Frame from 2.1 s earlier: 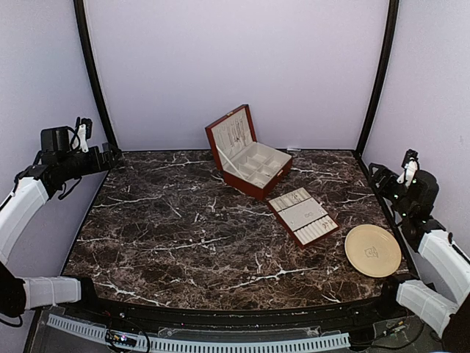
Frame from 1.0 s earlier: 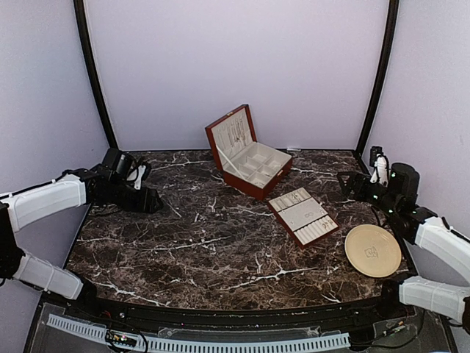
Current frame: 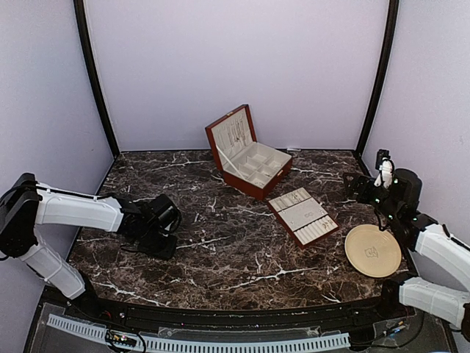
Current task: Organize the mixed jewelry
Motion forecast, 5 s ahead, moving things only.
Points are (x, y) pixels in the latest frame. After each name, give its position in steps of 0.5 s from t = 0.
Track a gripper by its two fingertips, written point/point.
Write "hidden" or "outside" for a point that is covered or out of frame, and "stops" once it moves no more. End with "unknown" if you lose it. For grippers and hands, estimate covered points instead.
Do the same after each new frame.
thin silver bangle: (171, 254) (171, 254) (173, 250) (180, 238) (190, 230) (199, 226) (203, 224) (205, 224) (221, 209) (253, 191) (273, 177)
robot's left gripper: (165, 253)/(172, 255) (169, 254)/(170, 254) (174, 248)/(174, 248) (182, 239)/(182, 239) (193, 233)/(193, 233) (204, 231)/(204, 231) (207, 232)/(208, 232) (210, 231)/(210, 231) (203, 220)/(215, 231) (175, 179)/(193, 185) (142, 159)/(161, 159)
robot's right gripper: (344, 174)/(366, 178) (347, 173)/(369, 178) (339, 177)/(359, 183) (283, 184)/(303, 186) (231, 196)/(246, 198) (211, 206)/(221, 208) (203, 215)/(211, 217) (204, 222)/(205, 222) (213, 214)/(214, 214) (256, 183)/(257, 183) (288, 163)/(289, 163)

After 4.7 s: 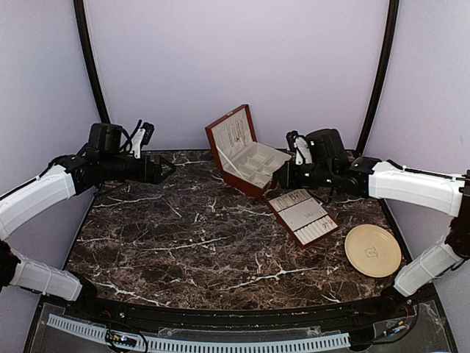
thin silver bangle: (269, 187) (275, 168) (275, 158) (267, 164) (266, 169) stops
robot's left gripper: (157, 167)/(175, 169) (134, 160)/(155, 161) (112, 153)/(136, 155) (114, 155)/(137, 157) (114, 155)/(138, 157) (115, 155)/(138, 157) (115, 155)/(138, 157) (113, 155)/(137, 157) (113, 155)/(137, 157) (129, 162)/(150, 165) (160, 178)/(178, 185)
robot's right gripper: (275, 175)/(275, 175) (287, 154)/(288, 154) (276, 152)/(277, 152) (268, 160)/(268, 160) (266, 166)/(267, 166) (266, 167)/(268, 167) (267, 166)/(274, 166) (270, 158)/(284, 158) (277, 153)/(292, 154) (300, 171)/(316, 172) (304, 193)/(320, 195)

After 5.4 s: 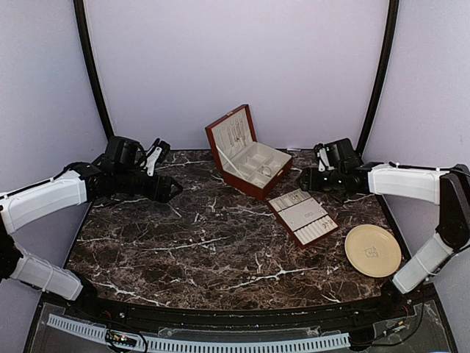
robot's left gripper: (165, 183)/(182, 189) (163, 180)/(180, 186) (163, 181)/(181, 188) (165, 184)/(182, 190) (163, 183)/(181, 189) (159, 178)/(178, 184) (158, 176)/(177, 182) stops
robot's right gripper: (298, 181)/(316, 183) (278, 172)/(295, 175) (260, 178)/(273, 180) (243, 187)/(257, 188) (232, 198)/(246, 197) (211, 228)/(226, 225) (204, 233)/(217, 229) (206, 236)/(218, 232) (204, 236)/(212, 233) (203, 234)/(209, 231) (202, 232)/(207, 230)

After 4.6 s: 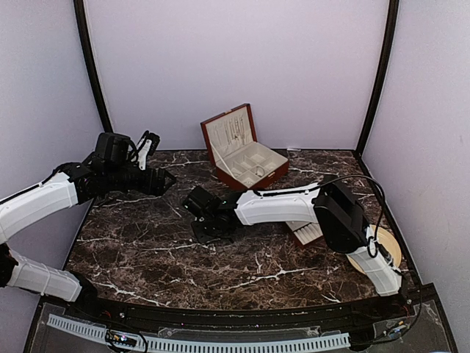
small gold ring: hidden hidden hidden hidden (234, 215) (227, 211) (226, 212) (227, 211) (227, 209) (225, 203) (215, 201)
robot's left gripper: (156, 175)/(176, 180) (156, 175)/(176, 180) (156, 175)/(176, 180) (157, 175)/(176, 180) (182, 196)/(199, 196) (211, 210)/(225, 209) (220, 208)/(227, 207) (223, 212)/(226, 211) (226, 212)/(226, 211) (223, 206)/(223, 206) (213, 199)/(214, 199)
robot's right gripper: (202, 233)/(208, 231) (203, 232)/(207, 230) (205, 231)/(206, 231) (218, 232)/(218, 231) (237, 213)/(237, 213) (231, 210)/(231, 210) (228, 212)/(228, 212) (228, 211)/(228, 211) (228, 208)/(228, 208) (232, 203)/(242, 200) (238, 197)/(248, 196)

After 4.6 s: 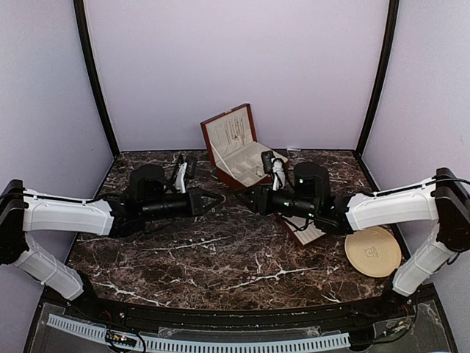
small gold ring: (223, 199) (212, 202) (204, 207) (204, 213) (203, 215) (202, 217) (203, 220) (214, 224) (220, 224) (221, 224) (221, 219)
robot's left gripper: (221, 199)/(221, 199) (207, 206)/(208, 206) (201, 208)/(201, 208) (199, 215)/(202, 214) (198, 216)/(201, 216) (198, 217)/(201, 216) (196, 220)/(200, 219) (203, 225)/(212, 223) (213, 226)/(218, 224) (217, 226)/(220, 225) (219, 223)/(219, 223)
robot's right gripper: (235, 194)/(244, 192) (232, 202)/(242, 201) (230, 210)/(239, 208) (221, 235)/(228, 231) (217, 241)/(222, 237) (217, 243)/(221, 239) (219, 241)/(219, 241) (223, 230)/(223, 229) (221, 223)/(221, 223) (221, 222)/(221, 221) (225, 214)/(234, 211)

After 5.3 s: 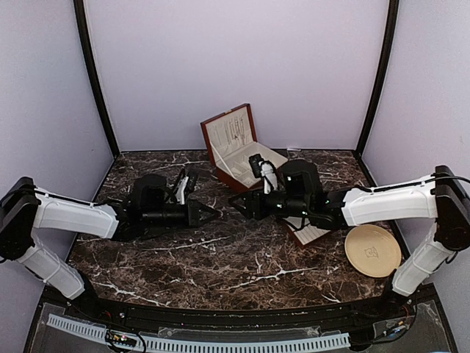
small gold ring: (220, 213) (218, 201) (218, 201) (219, 201) (264, 200) hidden hidden hidden hidden hidden hidden
robot's left gripper: (218, 215)/(218, 215) (216, 202)/(216, 202) (218, 205)/(218, 206) (218, 205)/(219, 205) (208, 209)/(218, 211) (171, 165)/(185, 164) (148, 165)/(162, 163) stops
robot's right gripper: (229, 201)/(241, 197) (224, 203)/(228, 200) (222, 204)/(223, 203) (222, 203)/(222, 203) (256, 197)/(256, 197) (311, 212)/(311, 212) (320, 219)/(321, 219) (321, 223)/(321, 223) (320, 224)/(320, 224) (316, 226)/(317, 226) (317, 227)/(317, 227)

